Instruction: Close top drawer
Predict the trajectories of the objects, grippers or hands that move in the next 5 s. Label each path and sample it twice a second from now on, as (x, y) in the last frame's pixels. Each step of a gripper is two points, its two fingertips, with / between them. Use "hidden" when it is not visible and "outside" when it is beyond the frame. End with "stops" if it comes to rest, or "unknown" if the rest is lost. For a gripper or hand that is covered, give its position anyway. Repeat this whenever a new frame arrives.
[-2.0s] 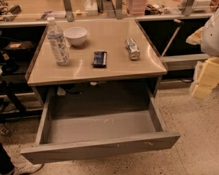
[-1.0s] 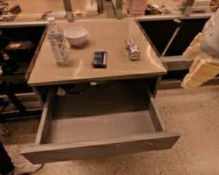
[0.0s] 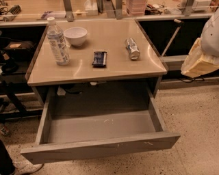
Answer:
robot gripper: (183, 73)/(182, 69) (188, 86)/(187, 81) (196, 115)/(195, 108) (194, 130)/(193, 123) (187, 149)/(187, 141) (174, 167)/(173, 160) (166, 174)/(165, 171) (163, 174)/(163, 171) (155, 172)/(154, 167) (148, 166)/(147, 161) (143, 157)/(142, 153)

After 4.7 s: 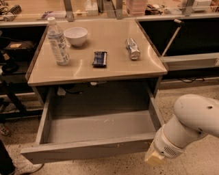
gray wooden drawer: (101, 120) (101, 120) (100, 118) (100, 117) (100, 117) (100, 116) (100, 109) (100, 103) stops
robot gripper: (146, 162)/(145, 158) (142, 155)/(141, 151) (139, 151)/(138, 147) (137, 148)/(137, 145) (137, 148)/(137, 144) (137, 153)/(138, 142) (138, 163)/(141, 131) (138, 165)/(142, 126) (137, 157)/(139, 135) (132, 145)/(133, 130) (127, 134)/(128, 126)

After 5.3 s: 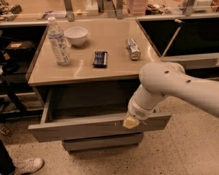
gray wooden drawer: (100, 103) (99, 103) (99, 102) (99, 102) (99, 98) (99, 92) (99, 90) stops
robot gripper: (124, 126)/(124, 122) (123, 125)/(123, 122) (128, 128)/(128, 124) (128, 128)/(128, 124) (128, 133)/(130, 119) (127, 141)/(132, 110) (127, 144)/(133, 108) (127, 139)/(131, 113) (128, 132)/(129, 119) (127, 125)/(127, 121) (123, 118)/(123, 115)

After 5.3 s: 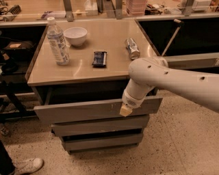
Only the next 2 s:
robot gripper: (121, 114)/(121, 111) (120, 112)/(120, 109) (119, 110)/(119, 107) (119, 112)/(120, 106) (118, 118)/(121, 103)

